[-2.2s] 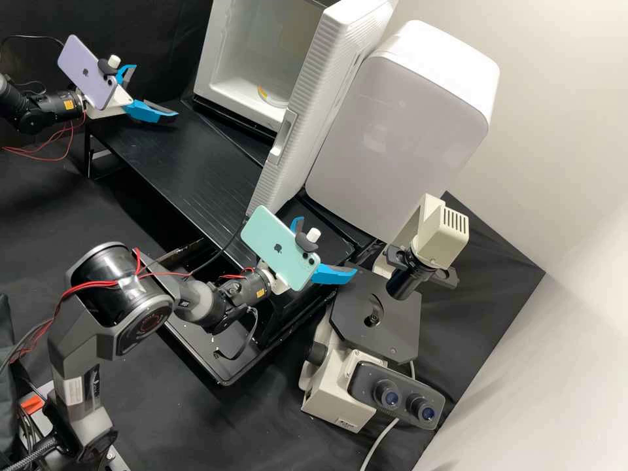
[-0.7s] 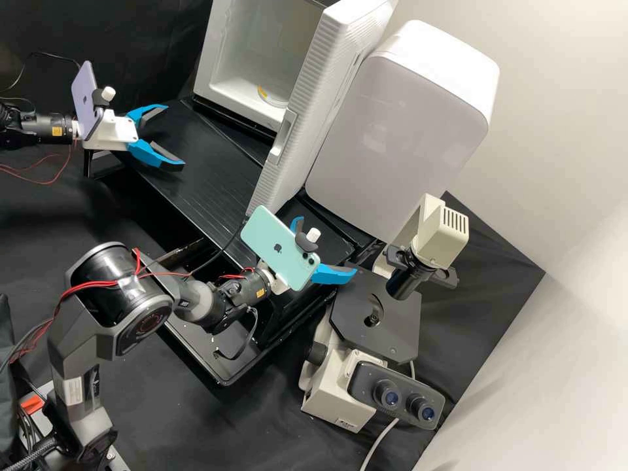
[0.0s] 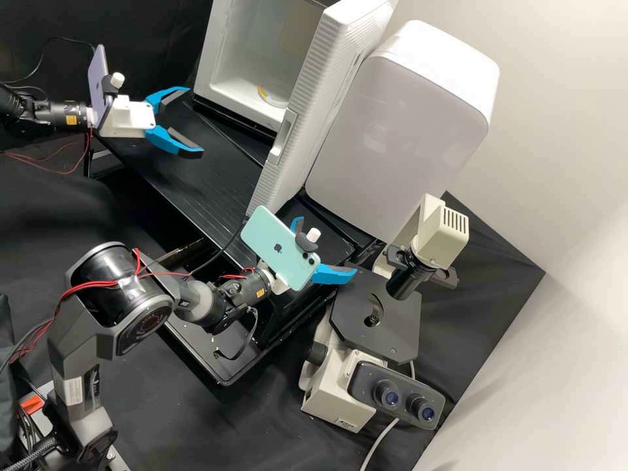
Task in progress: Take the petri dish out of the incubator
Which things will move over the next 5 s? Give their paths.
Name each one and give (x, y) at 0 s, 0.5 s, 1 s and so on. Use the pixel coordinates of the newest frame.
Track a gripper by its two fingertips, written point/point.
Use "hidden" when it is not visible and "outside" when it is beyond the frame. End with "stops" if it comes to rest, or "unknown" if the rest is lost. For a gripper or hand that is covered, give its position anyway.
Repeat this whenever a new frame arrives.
robot's left gripper: (194, 150)/(179, 94) (234, 136)/(217, 78) (260, 131)/(235, 81) (278, 111)/(245, 66) (287, 106)/(249, 67) (289, 109)/(249, 73) (285, 110)/(242, 77) (283, 115)/(240, 79) (288, 105)/(245, 78) (291, 113)/(250, 80) (286, 109)/(241, 73)

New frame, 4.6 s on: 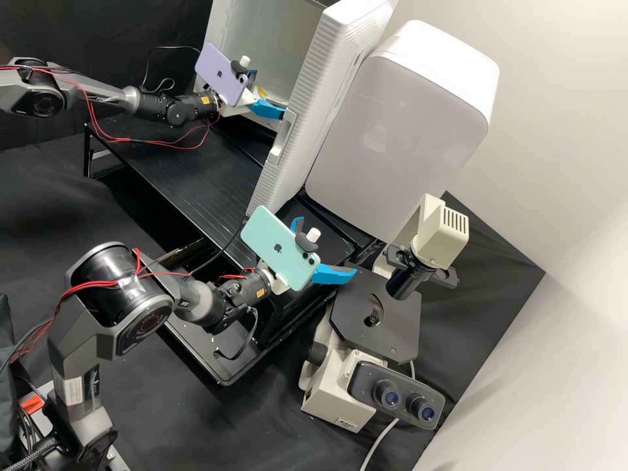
robot's left gripper: (290, 113)/(249, 78) (286, 109)/(240, 73) (290, 109)/(245, 74) (294, 112)/(250, 77) (292, 112)/(247, 76) (283, 102)/(263, 86) (282, 101)/(262, 86) (283, 103)/(263, 88) stops

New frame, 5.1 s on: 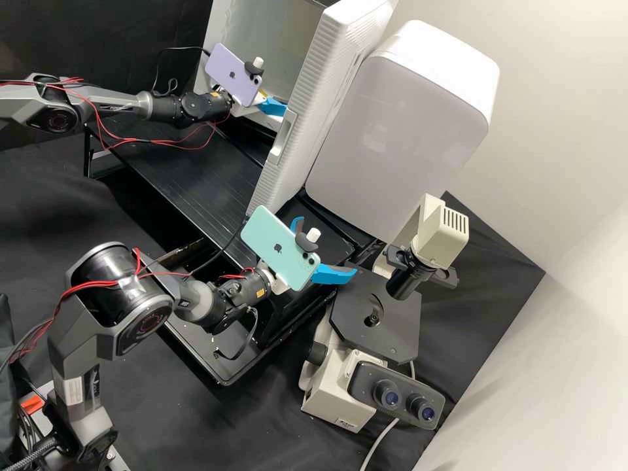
clear petri dish: (279, 92) (282, 92) (282, 94) (278, 96) (271, 106) (252, 123) (223, 136) (198, 145) (189, 155) (193, 166) (198, 166)
robot's left gripper: (287, 103)/(268, 87) (289, 105)/(270, 89) (289, 105)/(270, 89) (287, 108)/(269, 92) (278, 120)/(263, 99) (260, 138)/(249, 116) (227, 150)/(222, 126) (198, 153)/(194, 131) (190, 162)/(187, 141) (200, 176)/(196, 155) (198, 191)/(188, 145)

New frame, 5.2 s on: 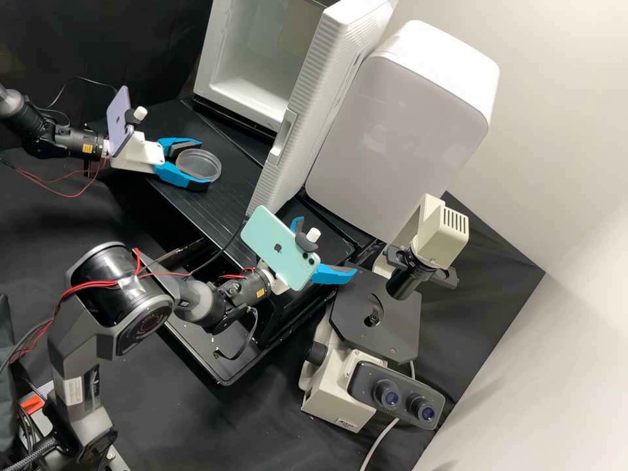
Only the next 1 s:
robot's left gripper: (198, 192)/(189, 146) (196, 190)/(185, 140) (183, 193)/(173, 136)

